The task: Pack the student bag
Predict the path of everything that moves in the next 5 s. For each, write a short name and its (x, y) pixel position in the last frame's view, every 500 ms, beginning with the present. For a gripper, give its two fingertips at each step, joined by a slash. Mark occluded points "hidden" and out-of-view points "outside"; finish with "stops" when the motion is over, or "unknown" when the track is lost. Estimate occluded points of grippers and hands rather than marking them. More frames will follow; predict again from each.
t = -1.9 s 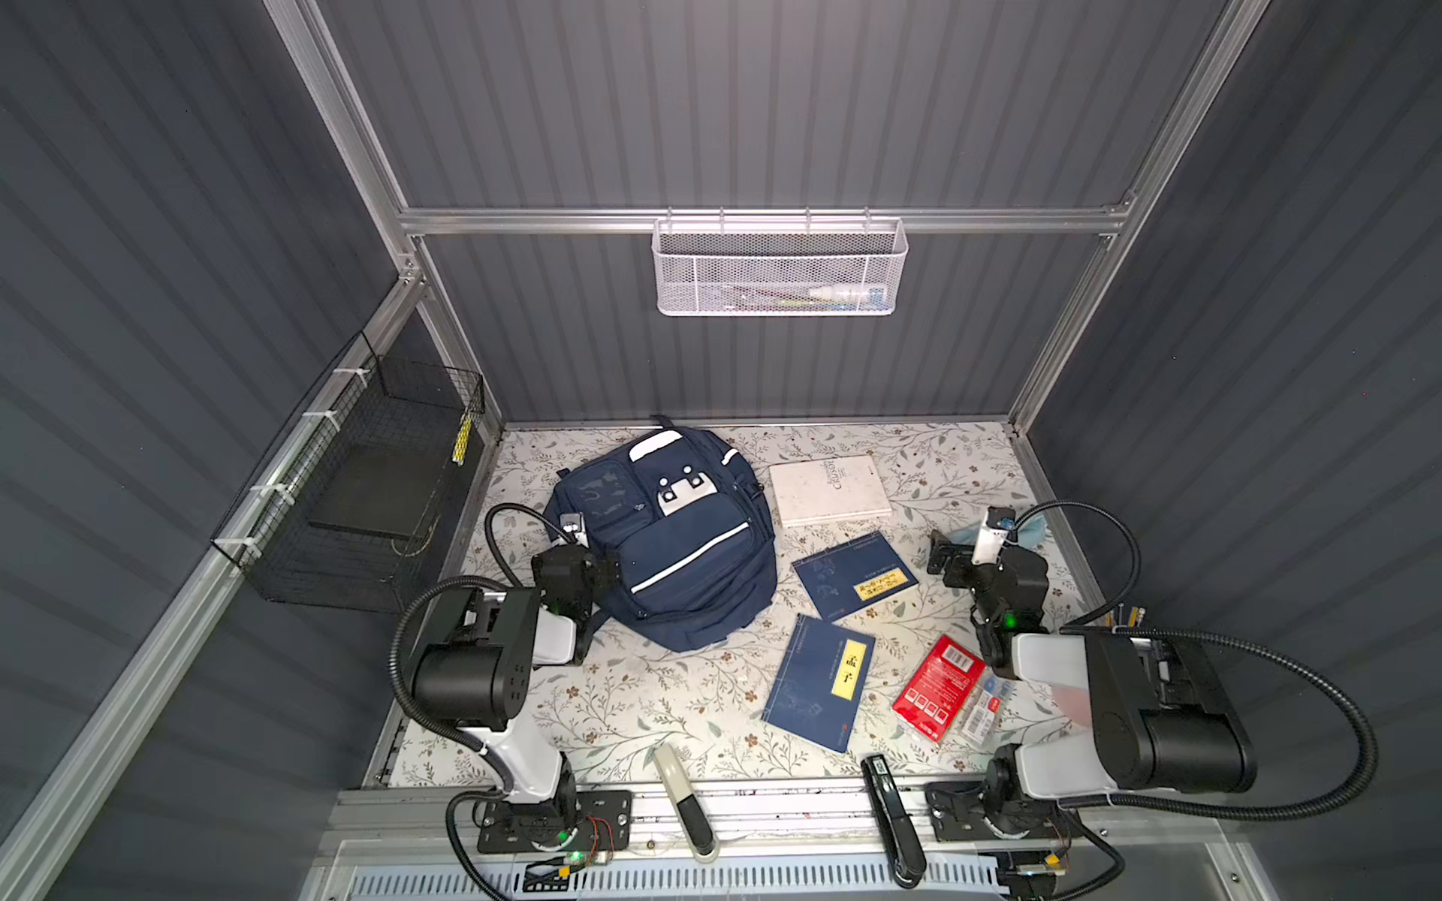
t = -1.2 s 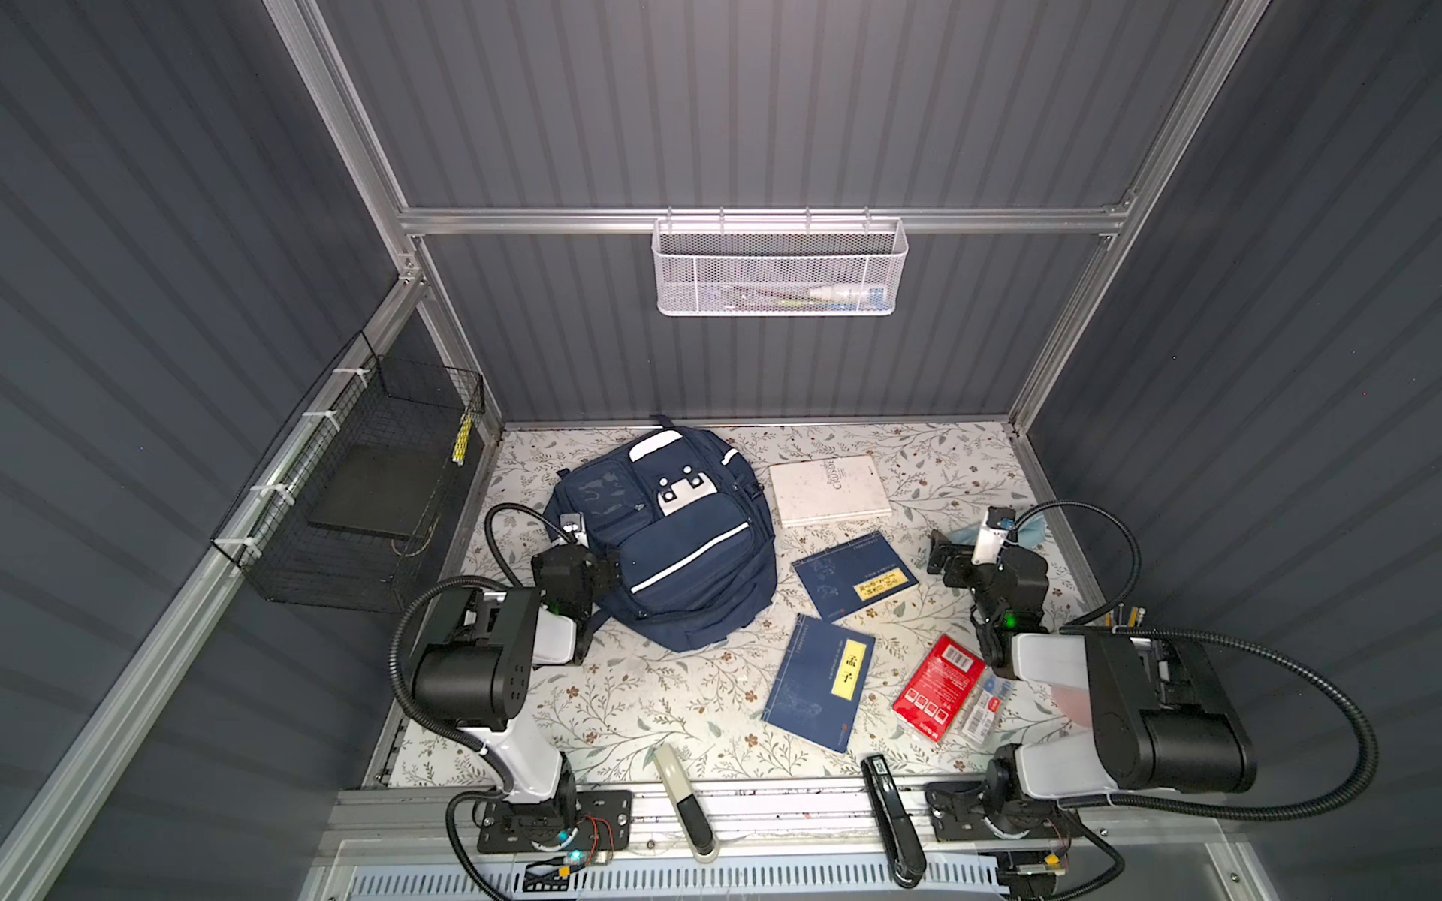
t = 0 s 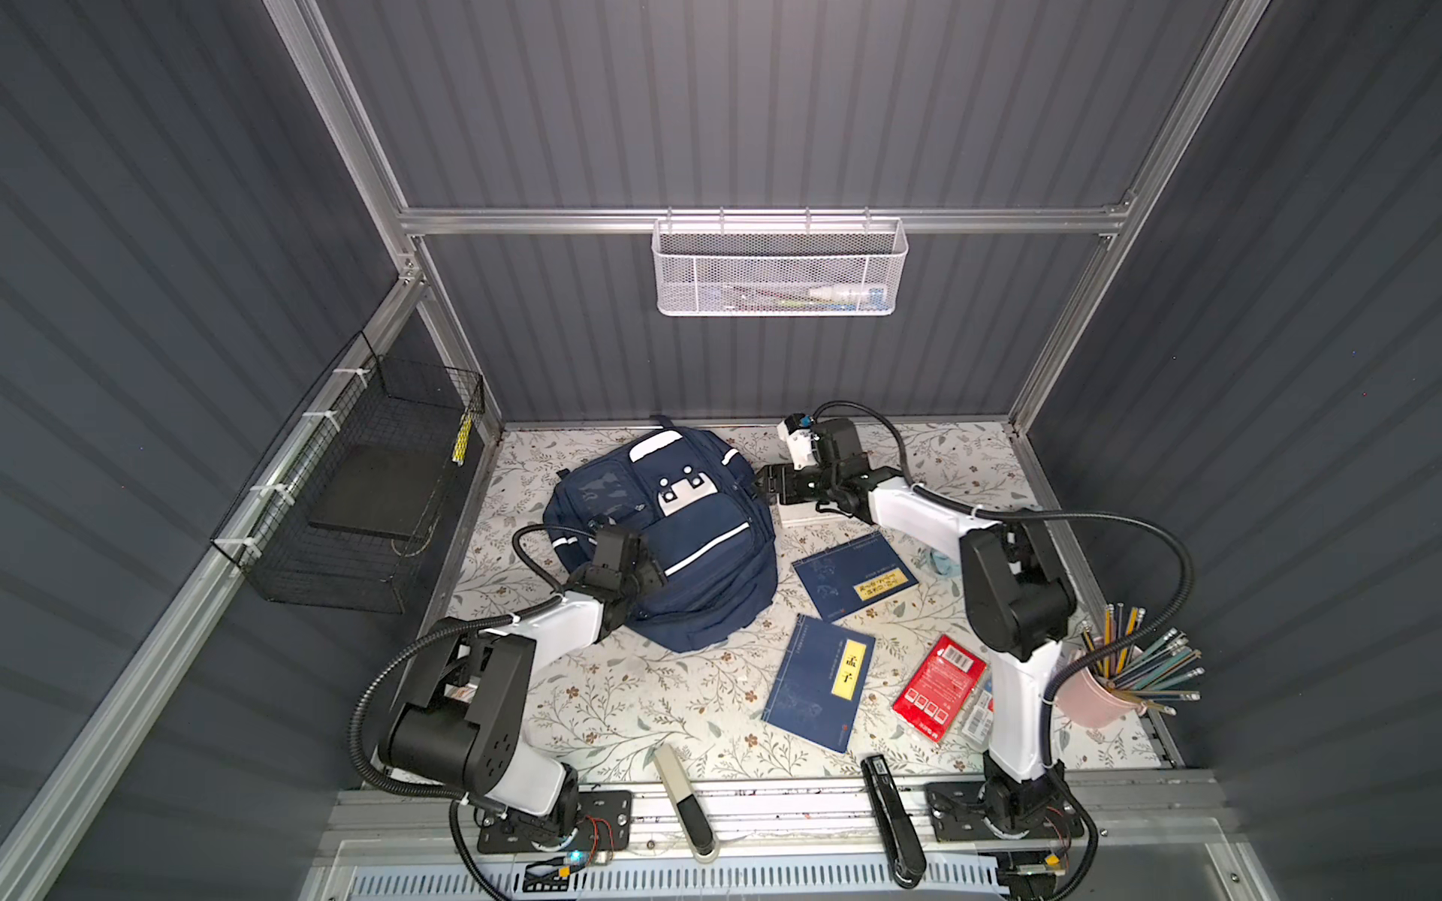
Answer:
navy backpack: (667, 536) (670, 529) (673, 521) (676, 514) (674, 516) (681, 508) (676, 509) (666, 512) stops
left gripper: (653, 570)/(660, 579) (663, 572)/(669, 581) (673, 574)/(678, 583) (683, 577)/(687, 586) (635, 565)/(640, 574) (628, 528)/(632, 537) (662, 547)/(667, 563) (695, 579)/(701, 602) (716, 597)/(723, 623) (722, 592)/(729, 616) (728, 588)/(734, 609)
right gripper: (762, 496)/(759, 471) (765, 494)/(763, 475) (769, 493)/(767, 478) (773, 491)/(771, 482) (757, 532)/(755, 523) (770, 520)/(766, 511) (779, 533)/(771, 519) (761, 549)/(755, 538) (750, 560)/(745, 551) stops

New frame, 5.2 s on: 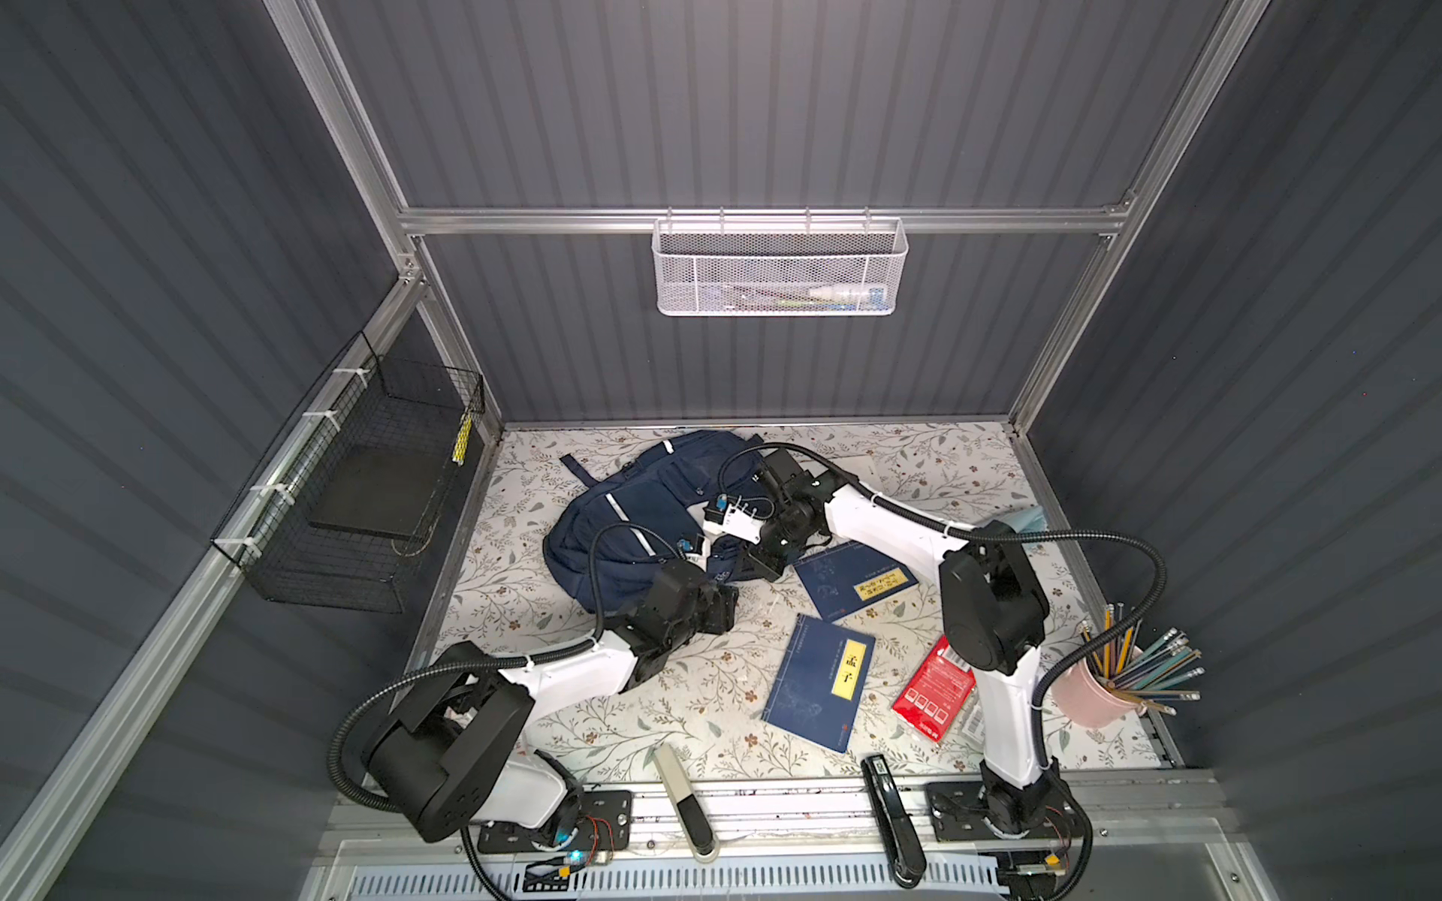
navy backpack: (660, 518) (663, 518) (668, 514) (675, 510) (680, 514) (684, 517) (687, 518) (682, 529) stops
left gripper: (730, 586)/(737, 606) (715, 583)/(722, 592) (685, 580)/(692, 587) (658, 575)/(664, 584) (658, 576)/(663, 585) (643, 577)/(647, 586) (617, 577)/(622, 586) (646, 601)/(650, 610) (636, 594)/(641, 603) (638, 594)/(643, 603) (658, 608)/(662, 617)
right gripper: (746, 568)/(741, 559) (746, 571)/(742, 562) (752, 572)/(747, 563) (760, 564)/(756, 555) (732, 581)/(728, 572) (725, 584)/(721, 575) (732, 577)/(728, 568) (700, 594)/(696, 585) (708, 602)/(704, 593) (726, 595)/(721, 586) (741, 581)/(737, 572)

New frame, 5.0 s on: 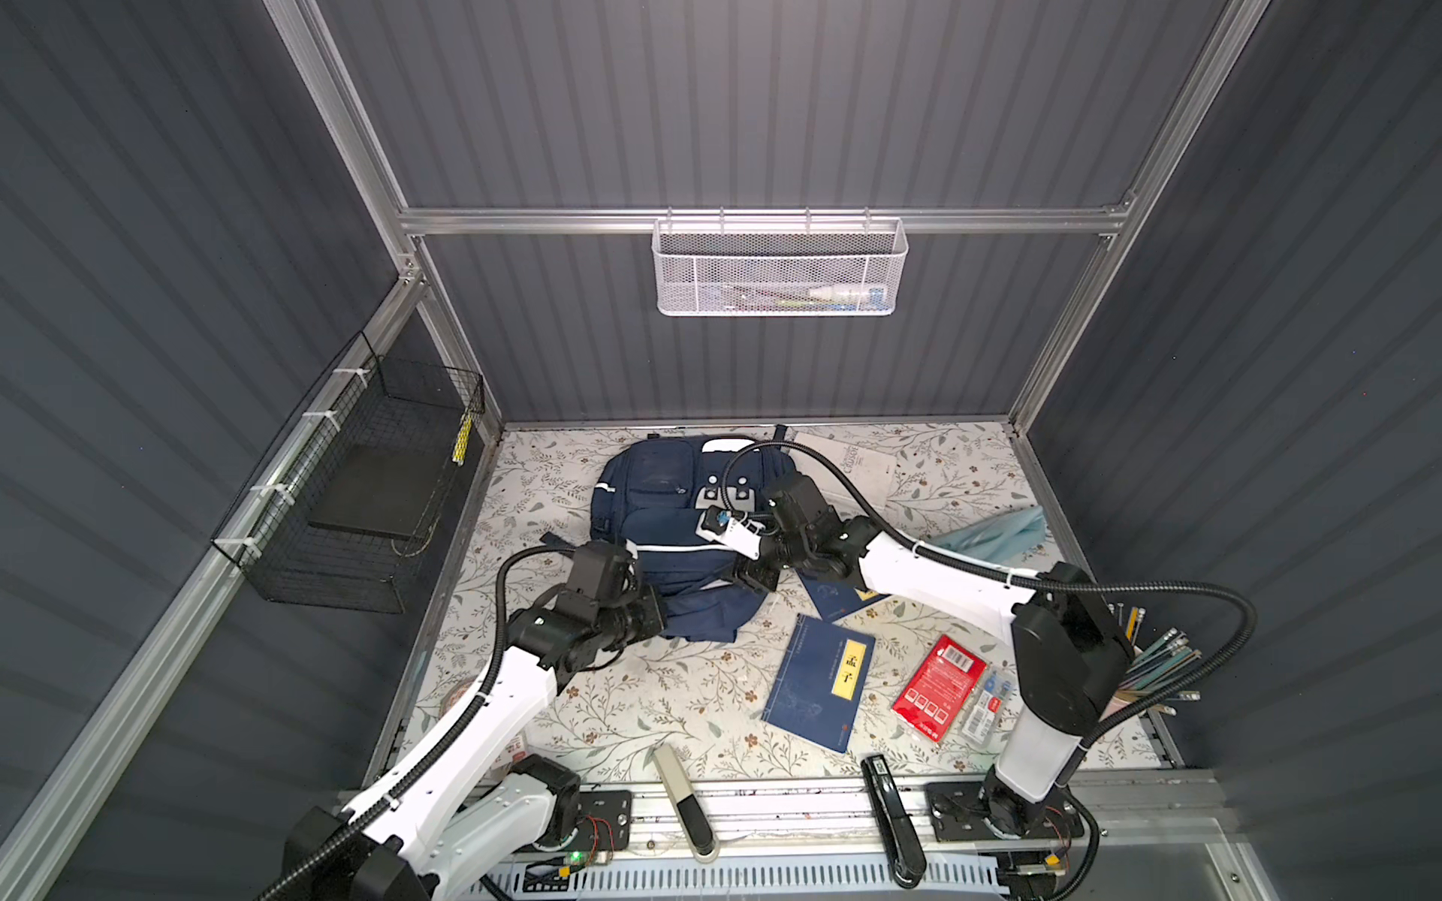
left gripper: (658, 608)/(662, 617) (665, 606)/(669, 615) (617, 568)/(622, 577) (611, 576)/(616, 585) (629, 594)/(633, 603) (618, 588)/(622, 597) (614, 574)/(618, 583) (630, 584)/(634, 593) (619, 566)/(623, 576) (604, 545)/(608, 559) (574, 509)/(586, 536)
right gripper: (741, 581)/(737, 572) (719, 613)/(714, 604) (721, 608)/(717, 599) (734, 587)/(729, 578) (677, 614)/(673, 605) (681, 610)/(676, 601) (674, 608)/(670, 599) (678, 606)/(673, 597) (685, 604)/(680, 595) (694, 608)/(689, 599) (680, 617)/(676, 608)

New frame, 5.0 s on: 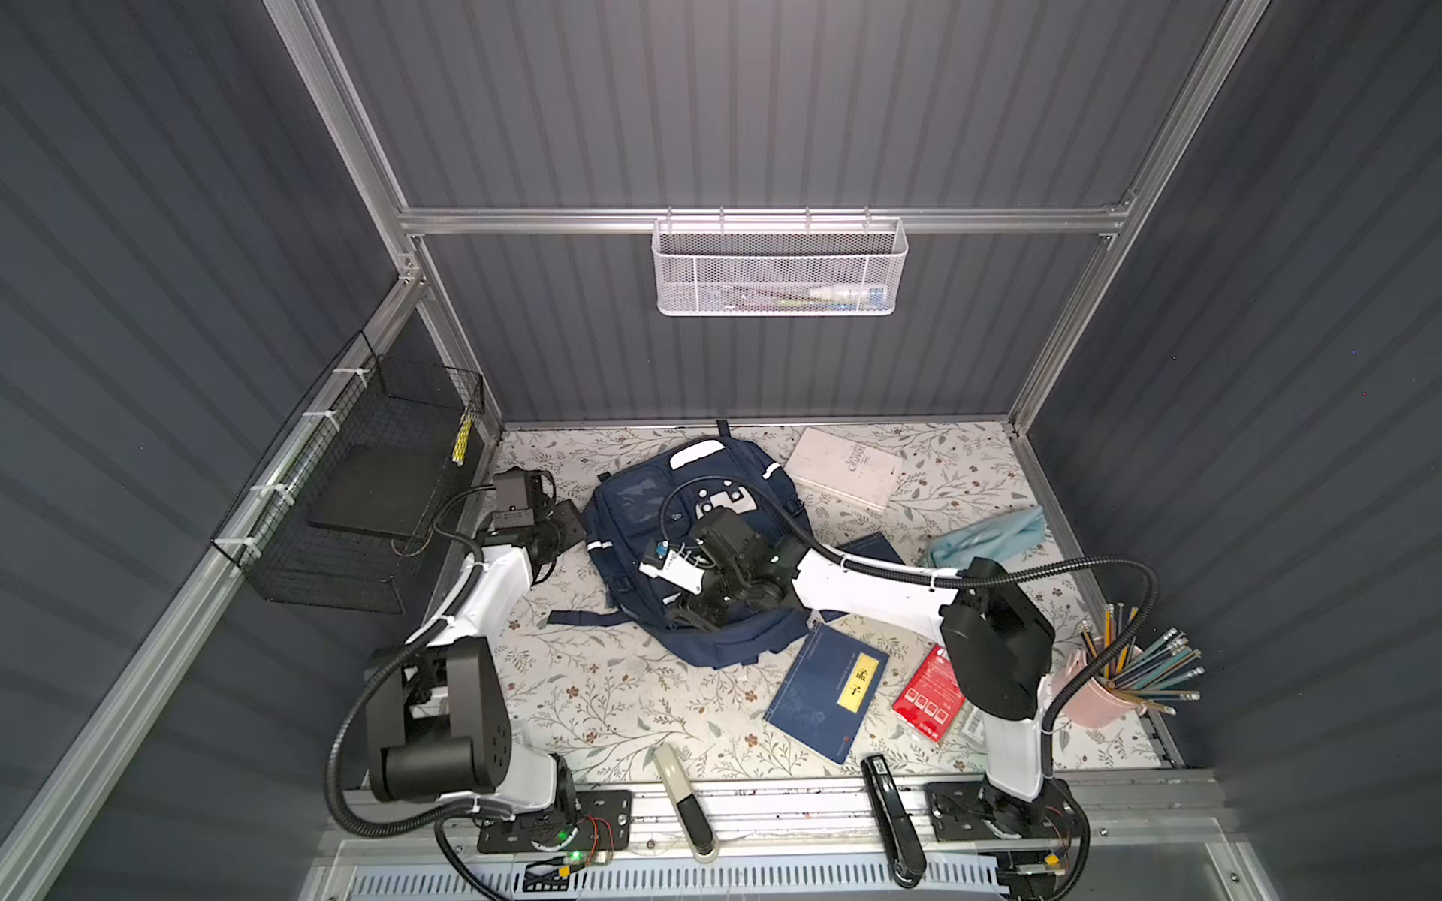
blue notebook with yellow label: (827, 692) (827, 692) (827, 692) (832, 684) (834, 679) (826, 676) (856, 633) (863, 626) (825, 594) hidden hidden
left gripper: (574, 509)/(586, 536) (741, 565)/(741, 597) (801, 650)/(792, 680) (815, 658)/(806, 687) (816, 651)/(809, 681) (814, 643)/(805, 674) (784, 566)/(773, 599) (780, 581)/(764, 604) (758, 542)/(749, 553) (744, 500)/(737, 509) (739, 500)/(733, 509)
right gripper: (680, 617)/(676, 608) (786, 622)/(777, 592) (833, 687)/(837, 654) (839, 681)/(846, 654) (842, 668)/(847, 653) (849, 667)/(851, 657) (883, 630)/(883, 621) (888, 624)/(888, 615) (851, 591)/(851, 582) (786, 551)/(786, 542) (749, 532)/(750, 518)

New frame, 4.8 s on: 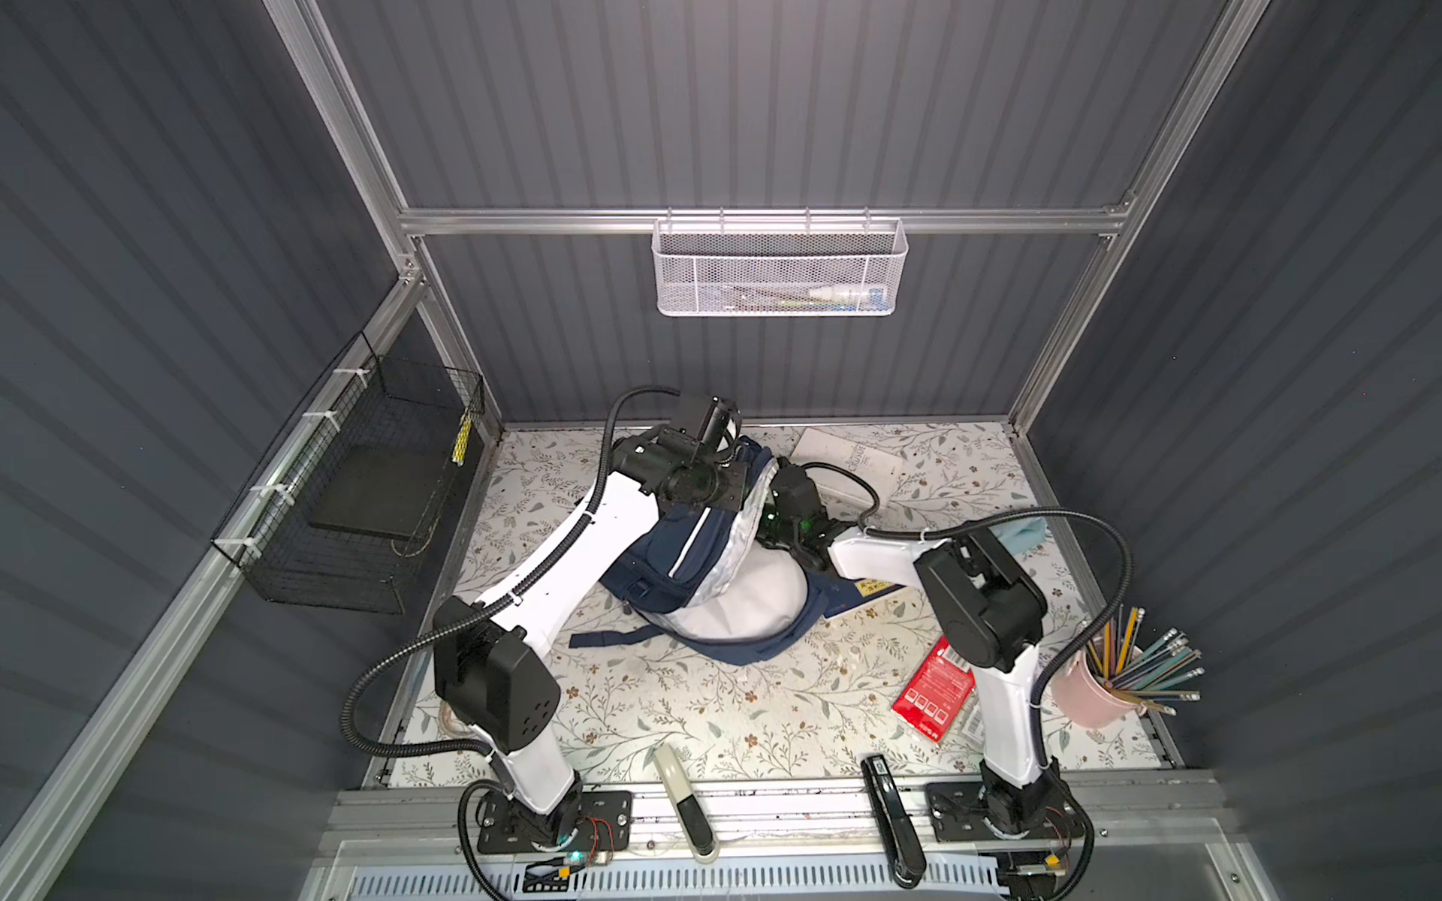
navy backpack: (703, 556) (683, 559) (676, 556) (676, 556) (676, 557) (672, 564) stops
left gripper: (741, 489)/(735, 498) (737, 516)/(730, 525) (807, 520)/(795, 552) (837, 533)/(825, 560) (849, 537)/(837, 563) (843, 544)/(833, 570) (838, 556)/(829, 579) (856, 552)/(847, 577) (810, 531)/(800, 560) (762, 575)/(746, 605) (742, 606)/(729, 620)
right gripper: (743, 532)/(743, 523) (757, 534)/(759, 511) (838, 590)/(840, 568) (858, 604)/(865, 581) (868, 596)/(876, 577) (873, 580)/(880, 566) (883, 588)/(888, 577) (883, 578)/(885, 569) (891, 566)/(891, 557) stops

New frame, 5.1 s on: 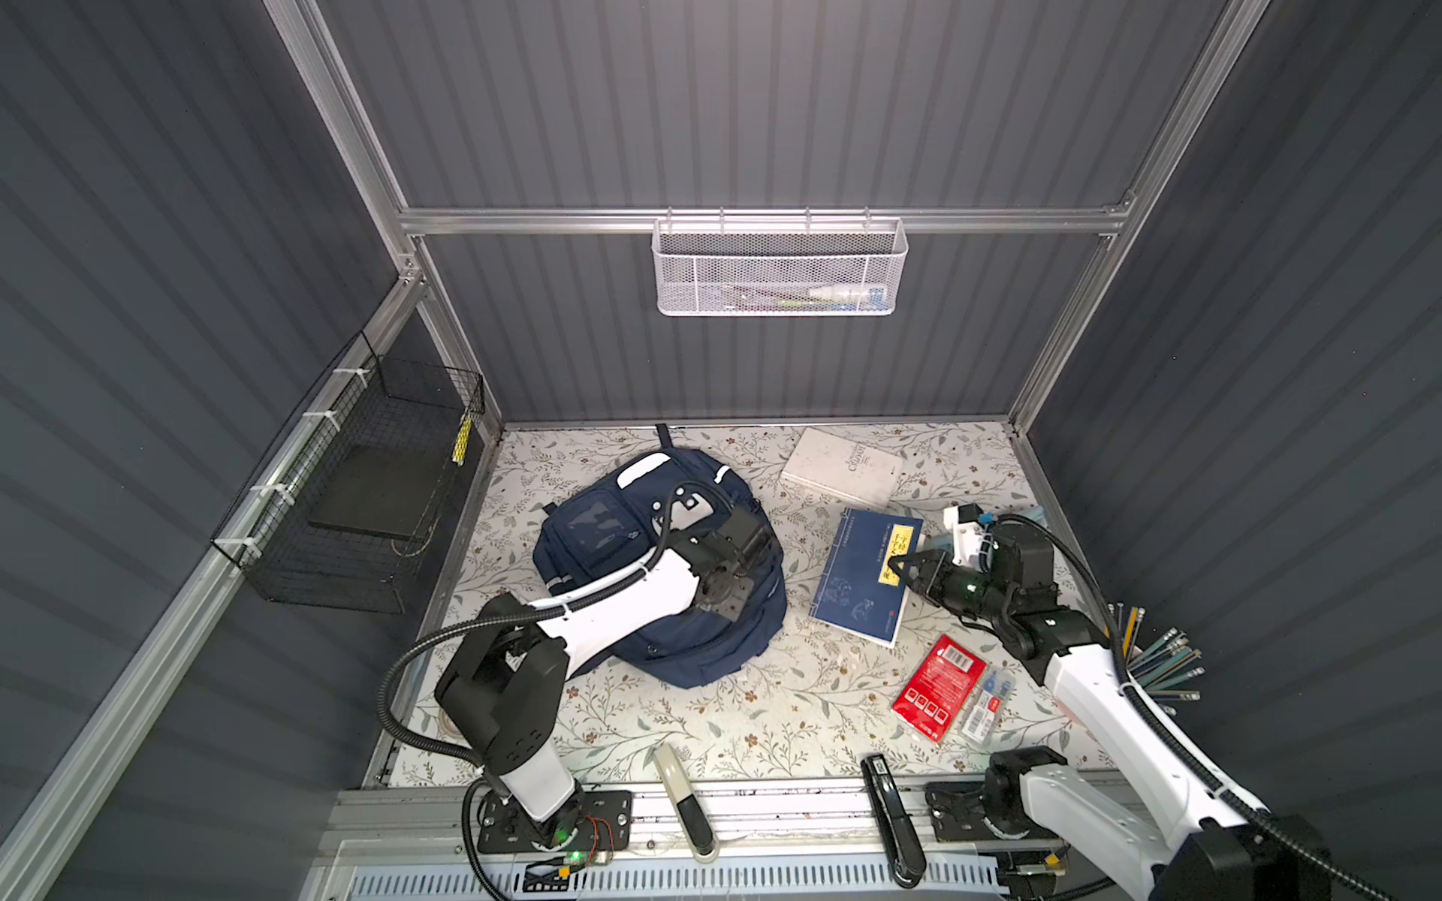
blue notebook with yellow label: (868, 577) (777, 581) (717, 552) hidden hidden hidden hidden hidden hidden hidden hidden
white book: (843, 469) (843, 469) (843, 469) (843, 469) (843, 469) (843, 469) (845, 466) (845, 469) (845, 478) (842, 499) (836, 537)
left gripper: (739, 604)/(728, 613) (721, 520)/(714, 529) (719, 505)/(712, 514) (721, 510)/(715, 519) (745, 523)/(739, 537) (809, 478)/(804, 507) (825, 473)/(818, 500) (820, 462)/(813, 489) (806, 466)/(801, 490) (806, 471)/(801, 495) (826, 477)/(819, 503)
right gripper: (890, 568)/(890, 559) (802, 568)/(802, 559) (746, 536)/(746, 527) (735, 533)/(737, 521) (787, 548)/(797, 523) (856, 507)/(872, 482) (865, 489)/(881, 466) (865, 487)/(881, 464) (871, 506)/(882, 489) (864, 528)/(873, 515) (839, 551)/(846, 540)

